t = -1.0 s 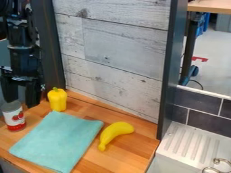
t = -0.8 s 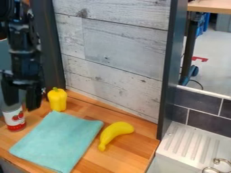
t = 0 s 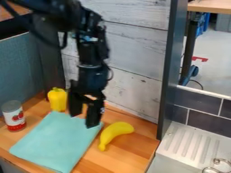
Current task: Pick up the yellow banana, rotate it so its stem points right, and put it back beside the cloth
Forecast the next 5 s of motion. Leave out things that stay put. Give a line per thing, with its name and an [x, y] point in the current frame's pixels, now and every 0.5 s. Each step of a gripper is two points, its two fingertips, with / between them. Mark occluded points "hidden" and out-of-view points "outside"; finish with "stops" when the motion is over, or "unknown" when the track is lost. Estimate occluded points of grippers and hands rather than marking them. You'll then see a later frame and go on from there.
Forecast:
yellow banana: [114, 132] [114, 132] [114, 132] [114, 132] [116, 134] [118, 136] [116, 133] [113, 126] [109, 125] [118, 121] [132, 128]
black robot gripper: [75, 115]/[92, 126] [96, 114]/[110, 127] [105, 116]/[118, 130] [108, 121]/[120, 135] [110, 126]/[122, 139] [115, 130]/[124, 140] [111, 129]/[121, 136] [105, 124]/[118, 128] [100, 125]/[115, 122] [108, 123]/[121, 117] [122, 130]/[133, 123]

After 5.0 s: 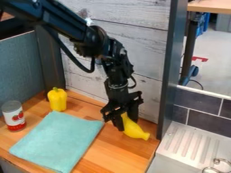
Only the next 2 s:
yellow banana: [132, 128] [132, 132] [129, 132] [125, 132] [125, 132]
black robot gripper: [122, 130]/[133, 123] [123, 135]/[133, 127] [120, 136]/[131, 127] [109, 131]/[124, 121] [97, 122]/[116, 111]

